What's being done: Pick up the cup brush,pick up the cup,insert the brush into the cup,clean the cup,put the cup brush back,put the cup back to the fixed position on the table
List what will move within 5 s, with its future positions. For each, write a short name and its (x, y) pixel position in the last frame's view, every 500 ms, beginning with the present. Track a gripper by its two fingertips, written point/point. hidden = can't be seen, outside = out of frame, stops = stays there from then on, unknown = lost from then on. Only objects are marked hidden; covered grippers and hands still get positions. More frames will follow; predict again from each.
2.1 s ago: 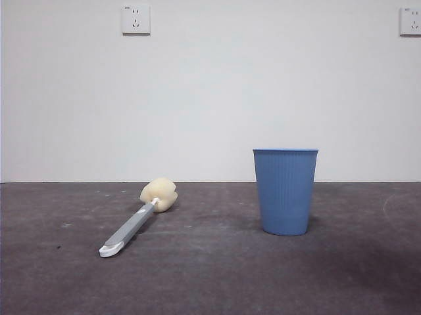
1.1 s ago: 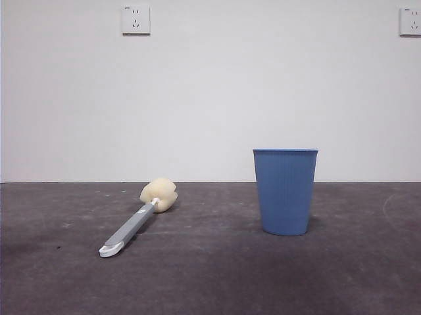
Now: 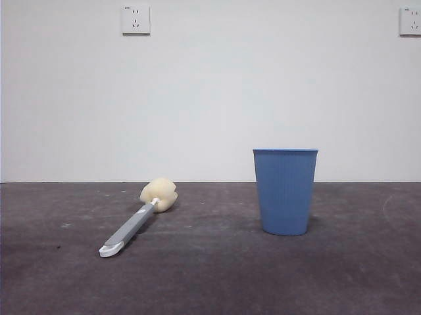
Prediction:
cup brush with grey handle and cream sponge: (142, 215) (142, 215) (142, 215) (142, 215) (142, 215) (142, 215) (147, 215) (150, 192) (115, 65) (74, 30) (74, 33)
left gripper: outside outside (3, 60)/(47, 42) (67, 168)/(130, 161) (93, 206)/(156, 208) (91, 229)/(156, 235) (111, 236)/(136, 241) (110, 207)/(127, 214) (67, 77)/(84, 79) (6, 38)/(20, 40) (1, 42)/(14, 44)
right gripper: outside outside outside outside outside outside outside outside (403, 62)/(420, 92) (297, 151)/(365, 168) (263, 176)/(325, 185)

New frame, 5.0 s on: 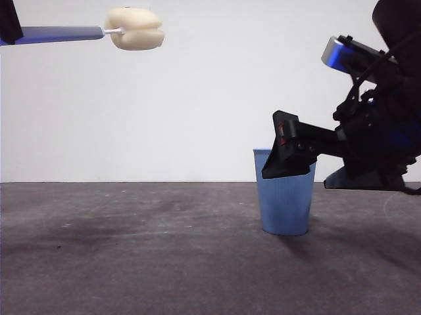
cup brush with grey handle and cream sponge: (74, 33) (74, 34) (74, 38) (89, 62) (126, 104) (162, 132) (178, 152) (168, 153) (182, 143) (178, 134) (157, 117)
blue ribbed plastic cup: (285, 190) (285, 190) (287, 183) (315, 163) (354, 143) (336, 142) (310, 156) (321, 153) (307, 150) (316, 130) (365, 97)
left gripper: (1, 42)/(14, 44) (1, 43)/(14, 44) (1, 45)/(10, 46) (1, 68)/(8, 70) (5, 110)/(20, 109) (42, 135)/(57, 131) (81, 155)/(97, 149) (66, 158)/(82, 151) (97, 147)/(113, 140) (107, 139)/(122, 133) (108, 128)/(119, 123)
right gripper: (263, 176)/(325, 185) (258, 188)/(315, 195) (257, 174)/(309, 181) (285, 166)/(331, 161) (337, 169)/(361, 144) (340, 184)/(346, 143) (321, 200)/(320, 154) (332, 194)/(329, 149) (317, 194)/(316, 148) (316, 167)/(327, 130) (345, 117)/(381, 96)

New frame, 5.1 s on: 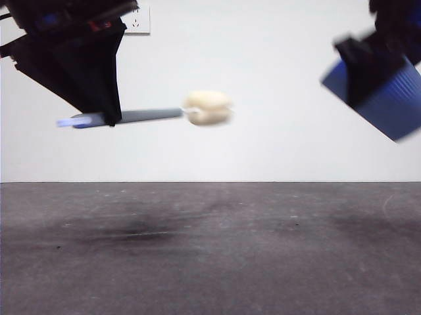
cup brush with grey handle and cream sponge: (153, 114) (130, 147) (161, 202) (163, 214) stops
blue ribbed plastic cup: (375, 91) (339, 28) (342, 32) (338, 41) (310, 79) (289, 133) (281, 181) (283, 187) stops
left gripper: (109, 125)/(118, 121) (96, 154)/(111, 160) (130, 216)/(145, 223) (133, 233)/(161, 236) (130, 192)/(172, 185) (101, 117)/(145, 101) (56, 42)/(99, 16) (48, 43)/(90, 19) (42, 47)/(75, 27) (37, 51)/(60, 34) (33, 48)/(43, 43)
right gripper: (351, 107)/(392, 89) (302, 19)/(369, 22) (305, 24)/(372, 26) (301, 33)/(368, 37) (277, 75)/(337, 78) (260, 131)/(313, 131) (254, 179)/(303, 178) (256, 194)/(306, 193) (306, 126)/(353, 143) (360, 49)/(405, 87) (389, 62)/(398, 67)

